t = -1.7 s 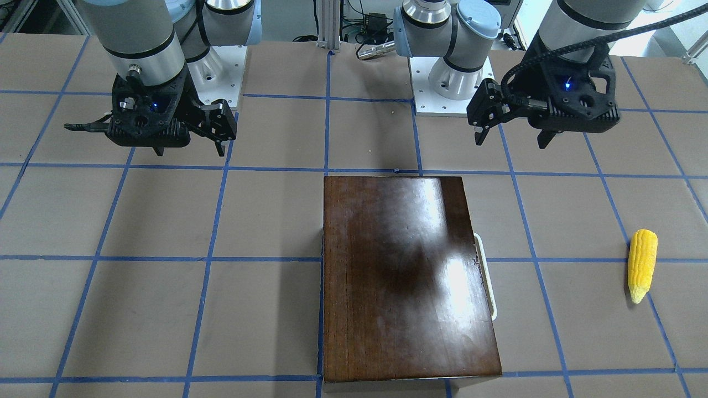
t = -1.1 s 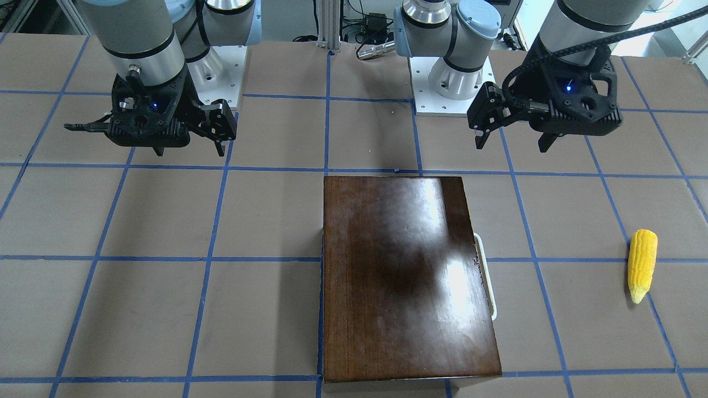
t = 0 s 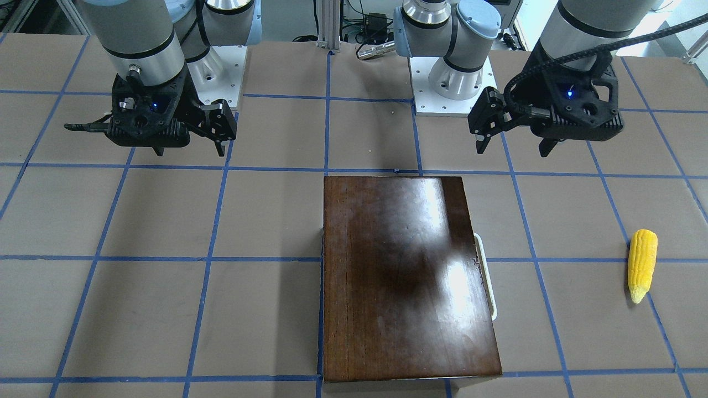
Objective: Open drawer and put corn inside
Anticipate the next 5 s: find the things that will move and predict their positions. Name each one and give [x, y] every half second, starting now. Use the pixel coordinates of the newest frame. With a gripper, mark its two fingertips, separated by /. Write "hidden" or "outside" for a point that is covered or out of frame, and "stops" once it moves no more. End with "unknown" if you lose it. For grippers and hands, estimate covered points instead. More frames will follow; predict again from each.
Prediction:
robot's left gripper: [541, 154]/[483, 151] [546, 181]/[492, 179] [551, 238]/[502, 235] [545, 255]/[500, 251] [532, 265]/[490, 259] [524, 265]/[484, 259] [518, 265]/[480, 260] [516, 269]/[479, 264] [510, 271]/[474, 267] [510, 278]/[474, 273] [514, 283]/[478, 279]

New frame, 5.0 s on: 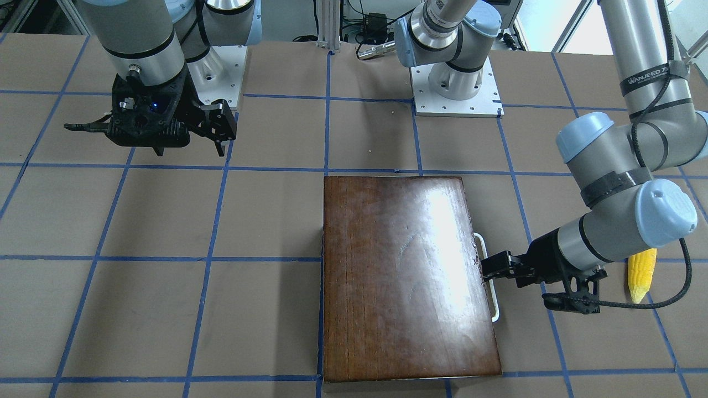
wooden drawer with white handle: [414, 277] [435, 277] [457, 277] [470, 277] [476, 277] stops
robot's left gripper: [513, 283]/[477, 278] [536, 282]/[501, 280] [555, 280]/[522, 281] [572, 279]/[540, 280] [579, 278]/[548, 280] [585, 275]/[553, 277] [616, 263]/[580, 265] [655, 260]/[615, 254] [677, 263]/[635, 251] [671, 264]/[633, 248] [661, 266]/[626, 249]

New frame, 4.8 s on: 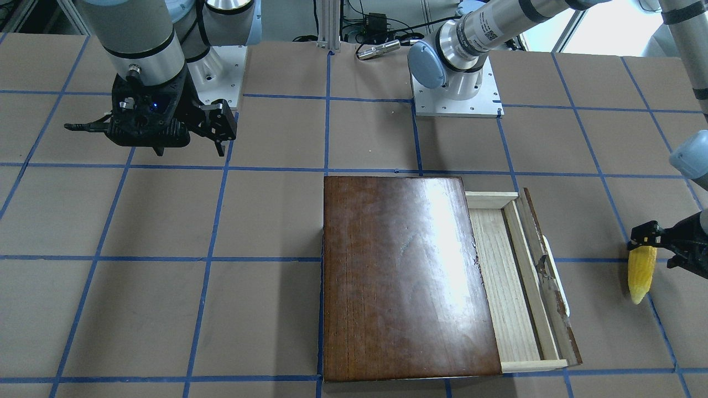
yellow corn cob: [642, 264] [645, 265] [649, 266] [647, 265] [642, 261] [636, 257] [610, 259] [573, 265] [549, 267] [525, 270] [518, 273]
robot's left gripper: [663, 265]/[627, 248] [654, 264]/[628, 252] [651, 262]/[637, 255] [658, 262]/[643, 255] [677, 257]/[665, 252] [664, 244]/[649, 239] [609, 242]/[594, 238] [564, 248]/[550, 247] [533, 249]/[519, 249] [520, 250]/[507, 250] [518, 252]/[497, 252]

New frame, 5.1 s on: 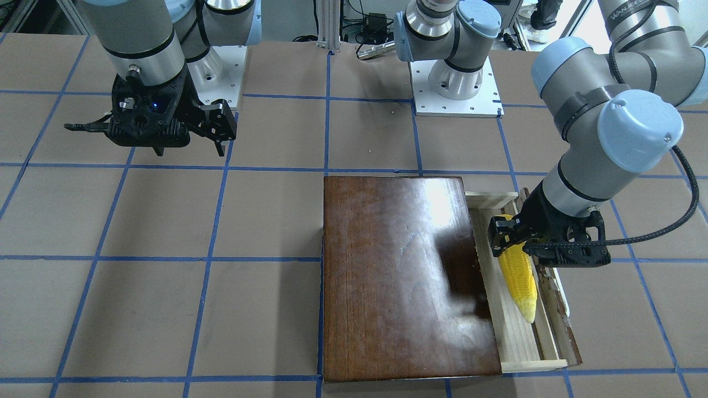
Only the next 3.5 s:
yellow corn cob: [517, 273] [509, 274] [501, 275] [494, 275] stops
robot's left gripper: [519, 253]/[495, 253] [528, 252]/[488, 252] [547, 239]/[497, 239] [545, 187]/[490, 186] [526, 164]/[471, 162] [529, 160]/[474, 159] stops

